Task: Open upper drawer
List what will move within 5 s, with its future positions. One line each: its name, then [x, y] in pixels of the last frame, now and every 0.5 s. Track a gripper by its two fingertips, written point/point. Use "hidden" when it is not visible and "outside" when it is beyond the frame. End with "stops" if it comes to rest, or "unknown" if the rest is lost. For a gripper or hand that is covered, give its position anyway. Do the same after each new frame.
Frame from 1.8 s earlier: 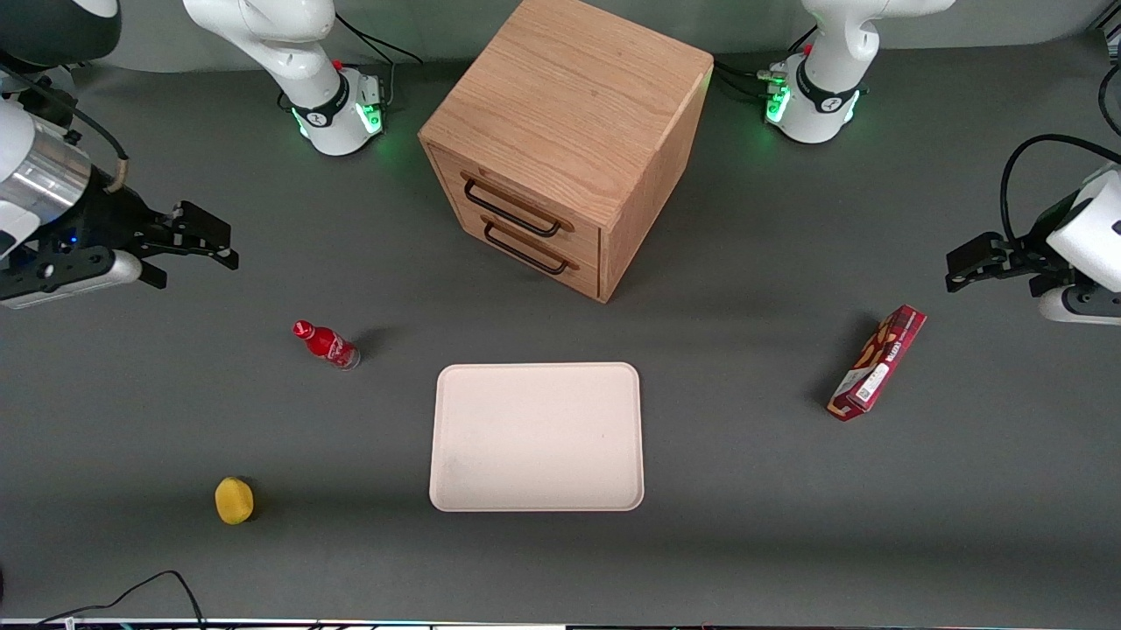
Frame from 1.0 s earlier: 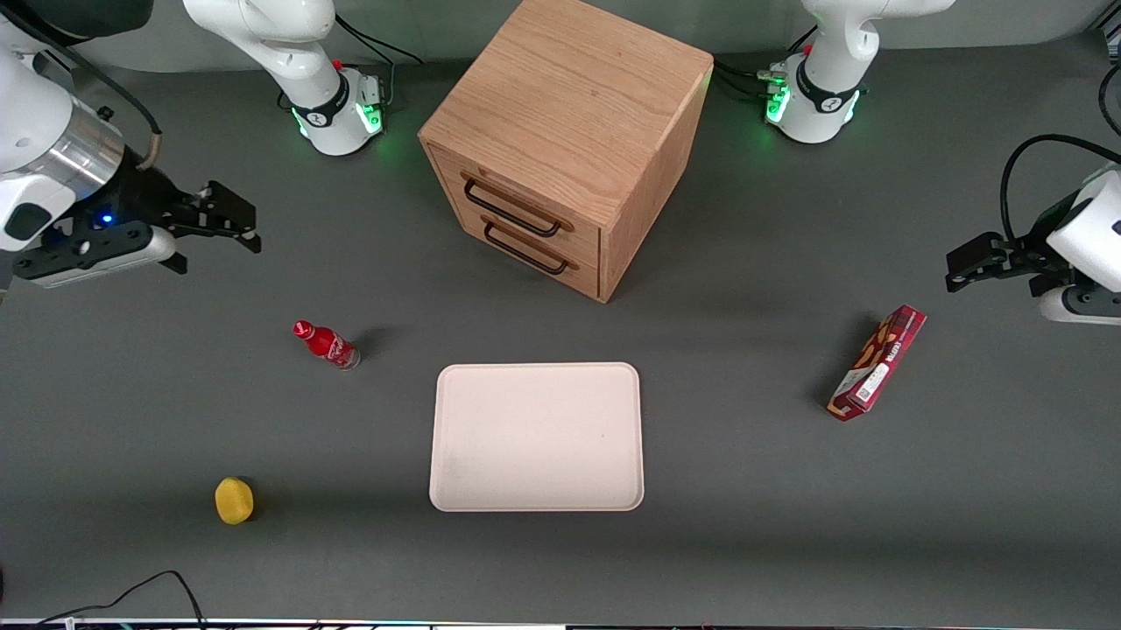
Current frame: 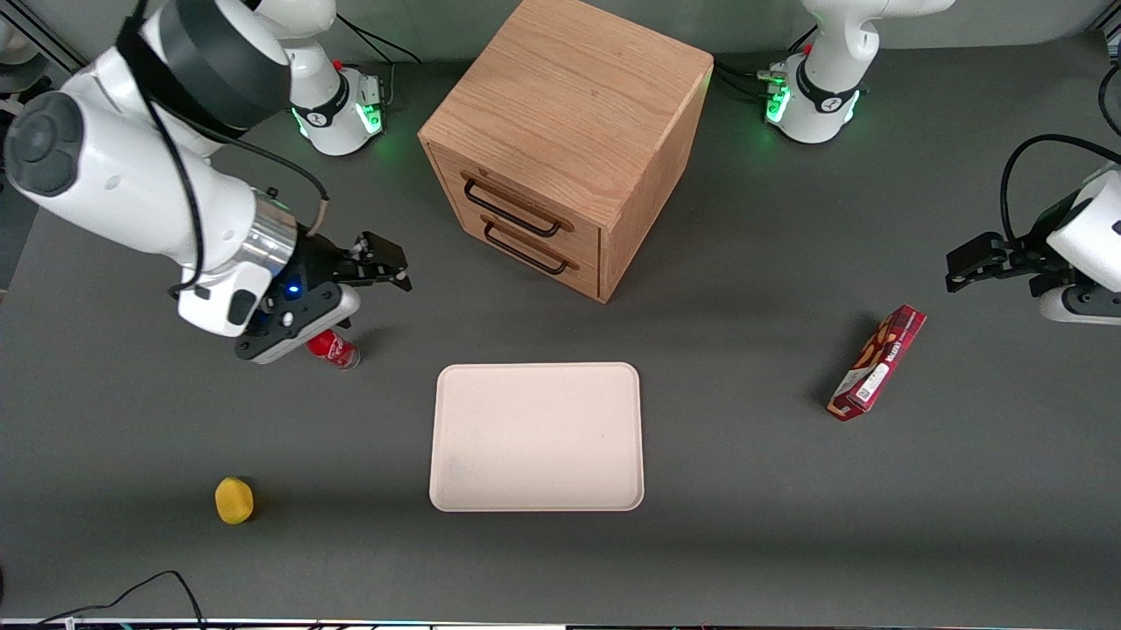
gripper: [351, 320]/[407, 286] [404, 313]/[458, 275] [430, 314]/[477, 271] [387, 311]/[433, 268] [379, 295]/[427, 254] [393, 278]/[439, 235] [408, 273]/[449, 227] [435, 271]/[470, 223] [466, 255]/[498, 207] [481, 252]/[512, 204] [488, 248]/[518, 201]

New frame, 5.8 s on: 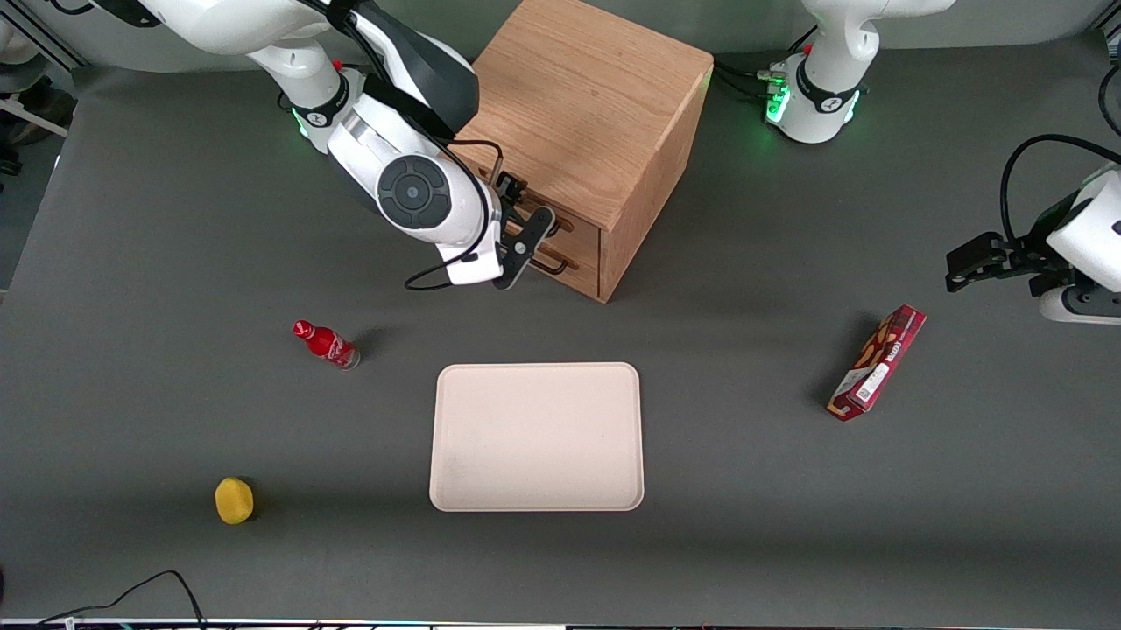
wooden upper drawer with black handle: [555, 151] [555, 151] [555, 151] [555, 151] [555, 151] [551, 157] [543, 168] [535, 181] [527, 194] [519, 206] [511, 218]
gripper: [486, 248]/[516, 202] [481, 255]/[510, 210] [483, 255]/[512, 210] [490, 259]/[518, 214] [492, 264]/[520, 220] [487, 278]/[516, 235] [482, 290]/[511, 247] [470, 304]/[501, 261] [458, 318]/[489, 275] [448, 329]/[480, 286] [438, 343]/[471, 300]

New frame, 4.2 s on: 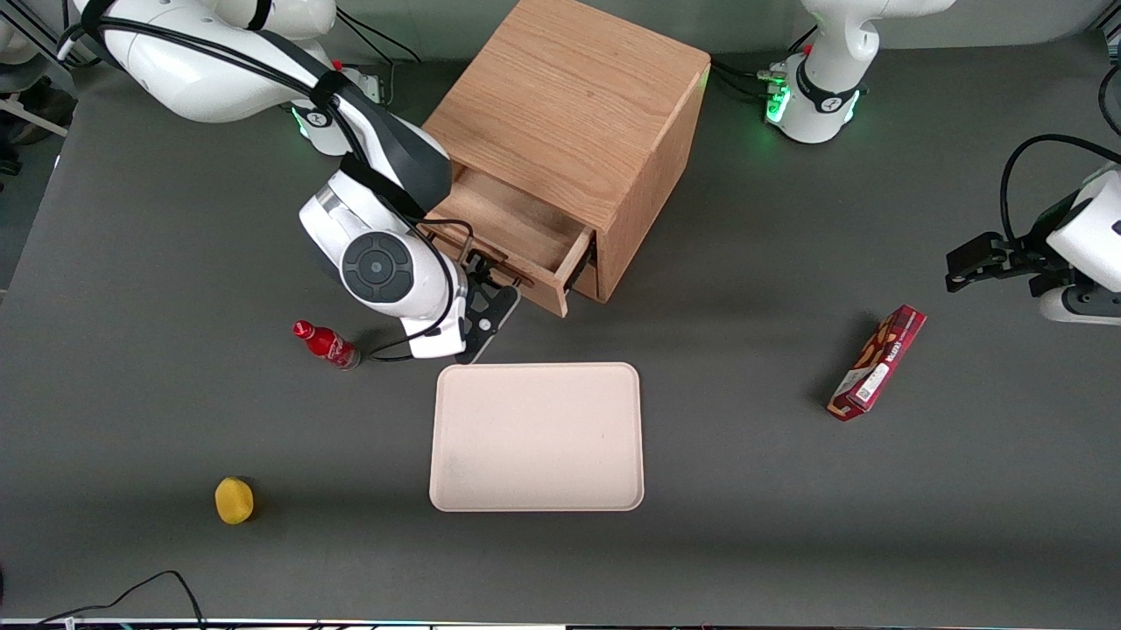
wooden upper drawer with black handle: [524, 200] [516, 211] [507, 223] [499, 235] [489, 249] [479, 261] [470, 269] [462, 272] stops
gripper: [454, 322]/[486, 279] [444, 335]/[477, 292] [432, 349]/[466, 306] [418, 365]/[453, 323] [403, 382]/[439, 340] [388, 396]/[424, 355] [373, 408]/[409, 367] [360, 406]/[396, 364] [354, 402]/[391, 359] [357, 388]/[397, 344] [347, 358]/[389, 313]

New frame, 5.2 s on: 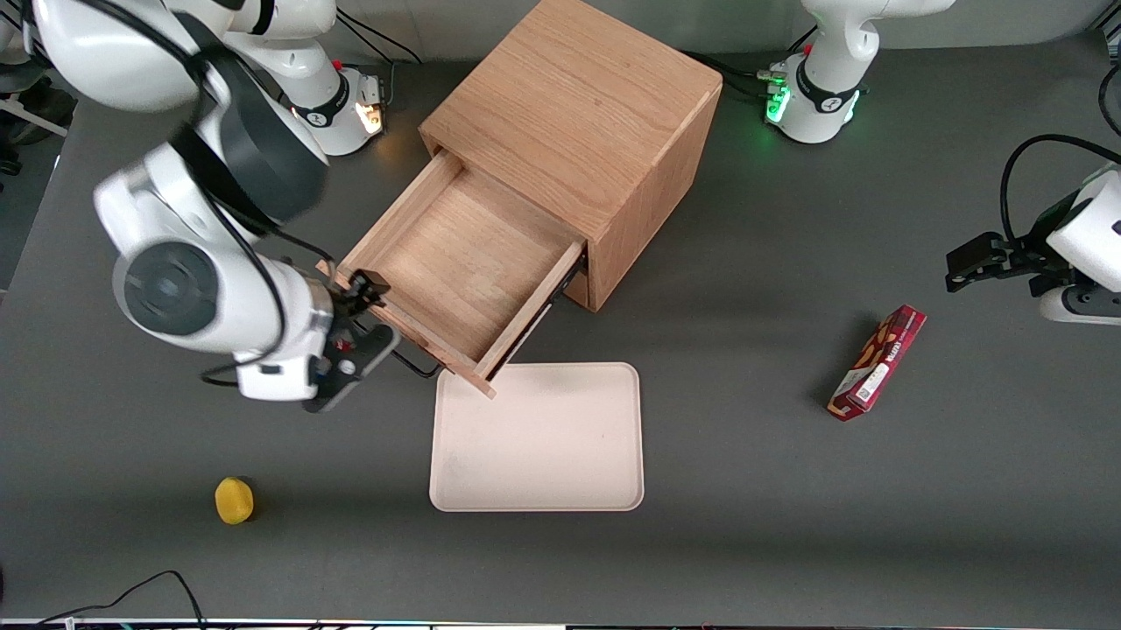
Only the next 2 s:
gripper: [330, 347]/[377, 303] [197, 296]/[262, 256] [150, 235]/[222, 207] [142, 217]/[213, 193] [147, 253]/[217, 239]

